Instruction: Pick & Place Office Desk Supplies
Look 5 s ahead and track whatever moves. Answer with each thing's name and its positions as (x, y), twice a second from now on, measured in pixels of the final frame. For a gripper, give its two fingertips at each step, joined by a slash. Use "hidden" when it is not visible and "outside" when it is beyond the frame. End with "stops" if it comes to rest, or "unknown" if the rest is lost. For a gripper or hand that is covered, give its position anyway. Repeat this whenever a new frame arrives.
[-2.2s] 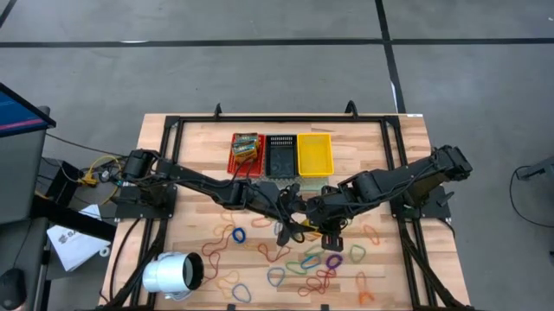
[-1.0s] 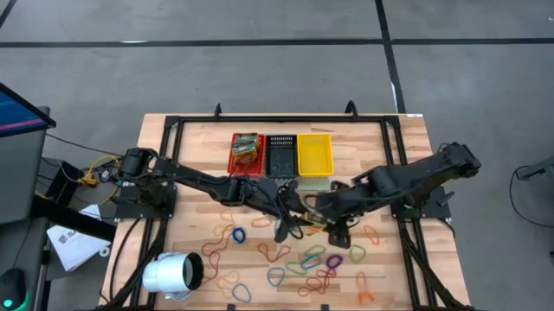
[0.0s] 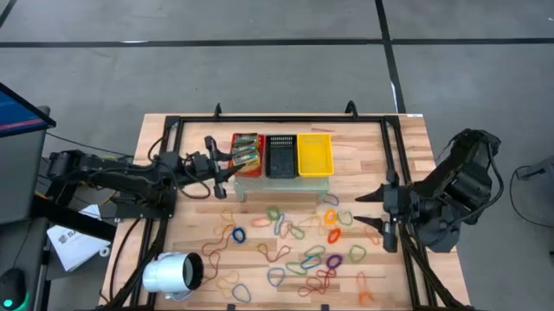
robot's left gripper: (244, 155)/(245, 162) (244, 159)/(245, 165) (244, 156)/(245, 162) (245, 157)/(246, 163) (244, 159)/(245, 165) (242, 154)/(245, 163) (241, 149)/(246, 165) (231, 142)/(236, 158) (208, 139)/(213, 157) (169, 159)/(168, 164) (188, 188)/(188, 188)
robot's right gripper: (354, 218)/(355, 201) (354, 220)/(355, 204) (354, 221)/(355, 204) (354, 221)/(355, 204) (354, 221)/(355, 205) (353, 222)/(355, 206) (354, 223)/(355, 207) (353, 220)/(355, 204) (356, 201)/(364, 190) (352, 207)/(358, 195) (345, 206)/(352, 195)

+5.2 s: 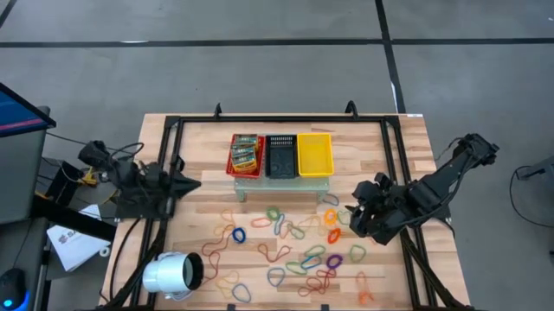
yellow rubber band: (225, 224) (225, 224) (225, 224) (225, 224) (225, 224) (225, 224) (226, 224) hidden (278, 183) (276, 158) (276, 156)
robot's left gripper: (202, 185)/(202, 185) (226, 199)/(226, 199) (224, 199)/(225, 201) (225, 204)/(229, 217) (225, 212)/(226, 223) (223, 215)/(223, 217) (237, 220)/(237, 220) (258, 215)/(258, 215) (275, 177)/(275, 177) (276, 138)/(276, 138) (284, 142)/(284, 143)
robot's right gripper: (345, 206)/(352, 195) (353, 195)/(357, 185) (355, 194)/(360, 183) (355, 196)/(360, 185) (354, 196)/(360, 185) (354, 197)/(360, 186) (352, 199)/(357, 188) (347, 200)/(352, 188) stops

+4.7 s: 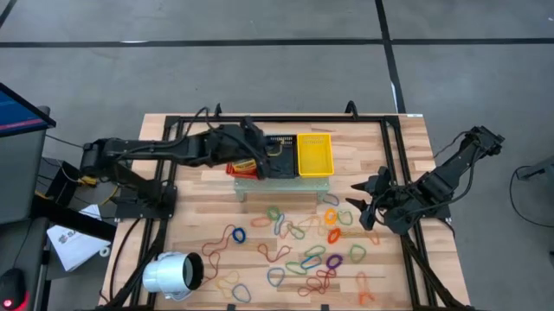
red rubber band: (218, 241) (218, 241) (218, 241) (218, 241) (218, 241) (218, 241) (217, 242) (216, 243) (226, 235) (244, 210) (259, 172)
robot's left gripper: (281, 143)/(281, 143) (285, 139)/(286, 142) (265, 163)/(267, 173) (231, 213)/(234, 224) (229, 217)/(233, 229) (220, 227)/(225, 237) (220, 231)/(224, 240) (220, 237)/(220, 238) (228, 229)/(228, 229) (248, 210)/(248, 210) (265, 155)/(265, 155)

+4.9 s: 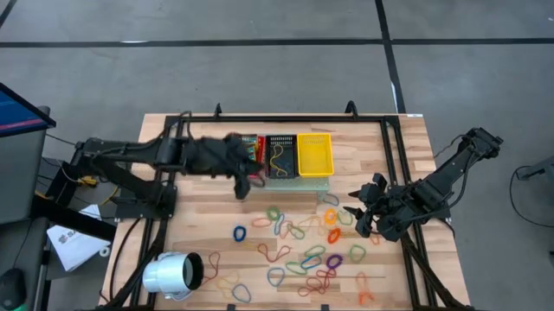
red rubber band: (256, 176) (272, 153) (279, 157) (283, 159) stops
robot's left gripper: (264, 166)/(264, 166) (275, 138)/(275, 138) (281, 136)/(281, 136) (279, 143)/(281, 150) (246, 200)/(246, 214) (229, 233)/(229, 246) (223, 240)/(223, 252) (218, 253)/(219, 266) (216, 264)/(218, 276) (210, 269)/(212, 281) (211, 270)/(211, 273)

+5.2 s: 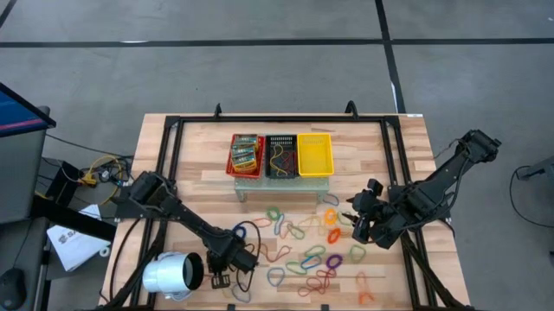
red rubber band: (213, 267) (236, 250) (234, 248) (248, 225) (264, 174) (278, 151) (280, 155) stops
robot's left gripper: (215, 266)/(215, 266) (230, 248)/(230, 248) (230, 252)/(230, 252) (250, 225)/(250, 225) (270, 161)/(270, 161) (277, 135)/(277, 135) (273, 140)/(277, 149) (247, 197)/(248, 209) (236, 248)/(236, 261) (240, 263)/(239, 276) (237, 268)/(235, 281)

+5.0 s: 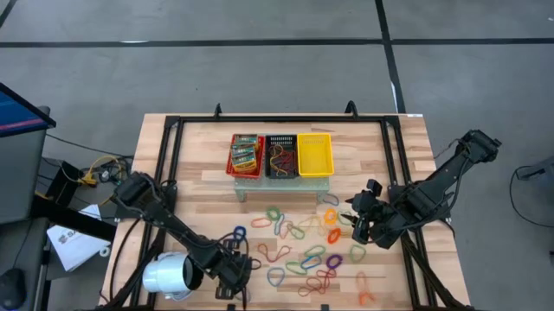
yellow rubber band: hidden (227, 282) (240, 254) (263, 206) (280, 164) (277, 150) (283, 160) stops
robot's left gripper: (237, 268)/(235, 281) (231, 270)/(231, 271) (246, 250)/(246, 250) (272, 207)/(272, 207) (279, 149)/(279, 149) (280, 128)/(280, 128) (280, 135)/(281, 140) (258, 209)/(255, 225) (245, 258)/(242, 273) (248, 278)/(243, 291) (245, 278)/(241, 290)

